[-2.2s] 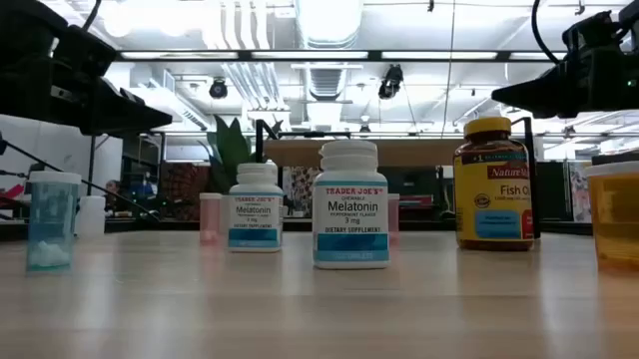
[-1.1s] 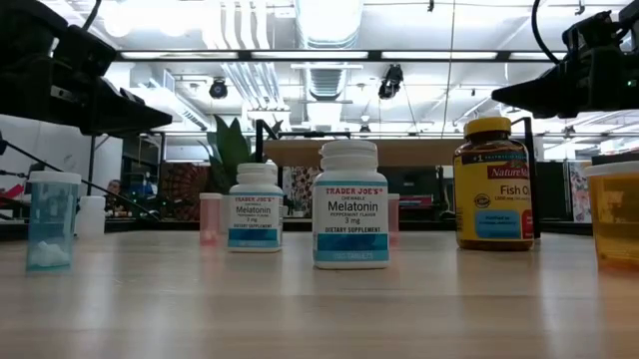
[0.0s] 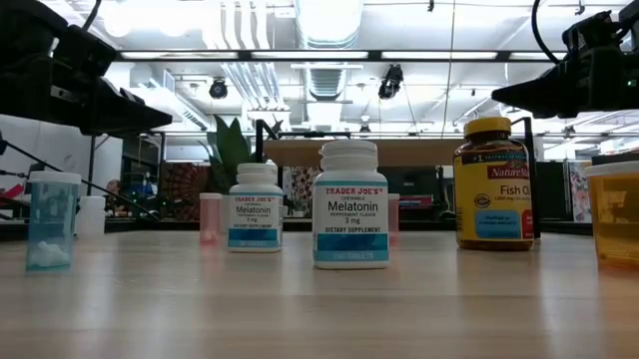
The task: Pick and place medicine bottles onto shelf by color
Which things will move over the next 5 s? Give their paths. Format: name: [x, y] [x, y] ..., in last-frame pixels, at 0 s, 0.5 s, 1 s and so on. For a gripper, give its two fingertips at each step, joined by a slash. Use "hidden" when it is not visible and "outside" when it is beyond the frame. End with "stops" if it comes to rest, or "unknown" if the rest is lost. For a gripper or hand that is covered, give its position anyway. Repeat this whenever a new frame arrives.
robot's left gripper: [167, 134]/[166, 134] [169, 125]/[168, 124] [170, 36]/[168, 35] outside outside outside stops
robot's right gripper: [491, 119]/[491, 119] [491, 119]/[491, 119] [491, 119]/[491, 119] [489, 111]/[489, 111] [493, 52]/[493, 52] [498, 14]/[497, 14] [478, 24]/[478, 24] [468, 30]/[468, 30] [461, 44]/[461, 44] [475, 60]/[467, 73] [495, 95]/[478, 111]

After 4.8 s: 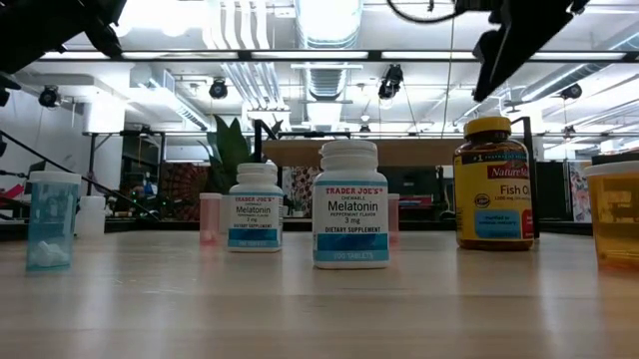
yellow fish oil bottle: [493, 185] [493, 185] [493, 185] [492, 185] [463, 129] [401, 91] [381, 91] [371, 100] [367, 104] [360, 104] [347, 105]
robot's right gripper: [495, 87]/[478, 104] [500, 114]/[480, 125] [491, 139]/[475, 143] [488, 144]/[478, 147] [451, 70]/[449, 89] [389, 41]/[398, 55] [362, 69]/[371, 78] [360, 77]/[370, 86] [362, 54]/[371, 65] [412, 60]/[413, 62] [393, 105]/[393, 105]

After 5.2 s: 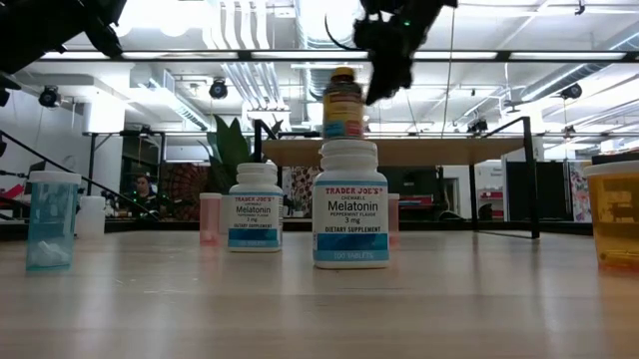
yellow fish oil bottle: [342, 106] [320, 107] [302, 108] stops
robot's left gripper: outside outside outside outside outside outside outside [227, 22]/[229, 20] [188, 109]/[190, 108] [209, 162]/[209, 167] [212, 192]/[213, 199]
robot's right gripper: [363, 103]/[363, 104] [329, 113]/[329, 113] [338, 92]/[338, 92] [401, 49]/[401, 49] [459, 33]/[459, 33] [481, 50]/[481, 50] [487, 39]/[487, 39] [498, 16]/[498, 16] [515, 24]/[515, 24] stops

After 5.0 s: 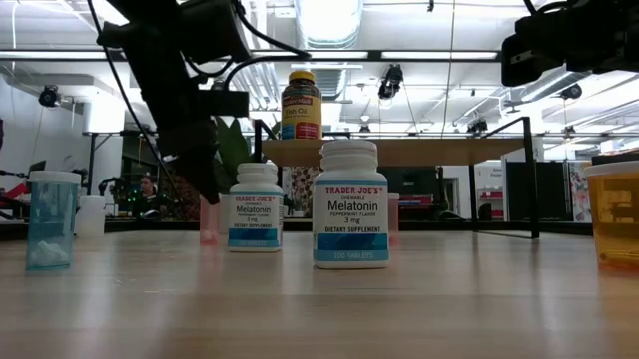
pink pill bottle: [211, 218] [210, 218] [214, 191] [243, 90] [304, 64] [364, 38] [364, 91] [364, 111] [365, 119] [369, 120] [372, 121]
robot's left gripper: [212, 192]/[213, 199] [210, 196]/[211, 200] [214, 181]/[215, 182] [248, 49]/[251, 40] [312, 5]/outside [353, 25]/[358, 23] [350, 80]/[355, 79] [353, 99]/[358, 99] [352, 107]/[359, 107] [357, 105]/[364, 105] [359, 103]/[366, 103]

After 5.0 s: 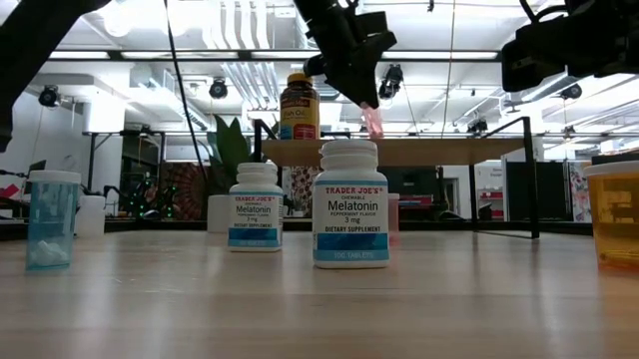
pink pill bottle: [372, 121] [372, 121] [371, 121] [371, 121] [371, 121] [371, 121] [369, 122] [364, 126] stops
robot's left gripper: [359, 103]/[366, 103] [357, 104]/[368, 103] [351, 35]/[360, 28] outside outside outside outside outside outside outside [243, 10]/outside
robot's right gripper: [520, 35]/[520, 35] [520, 34]/[520, 35] [501, 57]/[501, 57] [453, 60]/[453, 60] [419, 59]/[419, 59] [386, 103]/[386, 103] [370, 129]/[370, 129] [364, 144]/[364, 144] [362, 143]/[362, 143] [377, 114]/[377, 114] [418, 79]/[418, 79]

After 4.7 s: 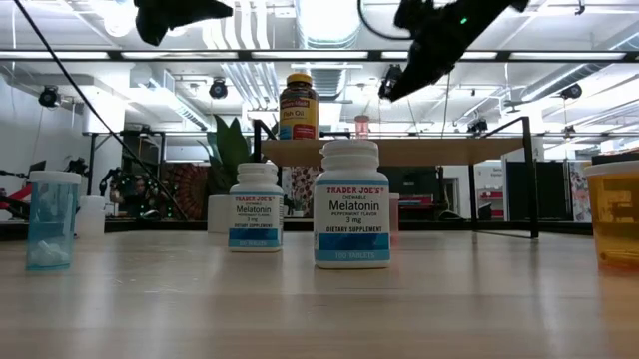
blue pill bottle: [52, 220] [52, 220] [52, 220] [52, 220] [52, 220] [52, 220] [56, 216] [174, 108] [297, 61] [328, 85] [332, 113]
robot's left gripper: [230, 10]/outside [233, 20]/outside [64, 93]/[16, 76] [28, 163]/outside [72, 206]/[56, 207] [101, 190]/[91, 190] [91, 199]/[84, 200] [199, 90]/[200, 80] [308, 53]/[313, 47] [325, 78]/[331, 76] [330, 108]/[335, 108]
robot's right gripper: [390, 98]/[390, 98] [429, 67]/[429, 67] [438, 70]/[438, 70] [433, 68]/[433, 68] [431, 66]/[431, 66] [431, 66]/[431, 66] [432, 67]/[431, 67] [453, 81]/[453, 81] [460, 89]/[460, 89] stops

